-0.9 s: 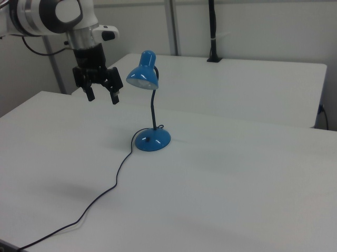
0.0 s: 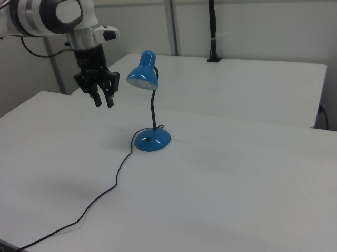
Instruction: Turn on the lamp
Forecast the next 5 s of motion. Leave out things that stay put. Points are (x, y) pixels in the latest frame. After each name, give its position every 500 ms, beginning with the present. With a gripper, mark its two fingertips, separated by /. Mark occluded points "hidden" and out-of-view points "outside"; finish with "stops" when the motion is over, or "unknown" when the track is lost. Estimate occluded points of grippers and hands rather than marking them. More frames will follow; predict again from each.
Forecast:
gripper: (112, 106)/(99, 105) (108, 107)/(107, 107) (123, 124)/(122, 124) (138, 135)/(138, 135) (145, 136)/(145, 136) (148, 137)/(148, 137) stops

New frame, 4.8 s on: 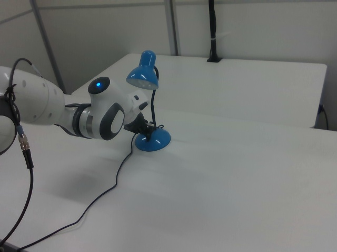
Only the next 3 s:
gripper: (150, 136)/(150, 136) (150, 136)/(150, 136) (149, 137)/(149, 137) (131, 144)/(131, 144) (112, 132)/(111, 132) (105, 114)/(102, 114) (114, 110)/(94, 109)

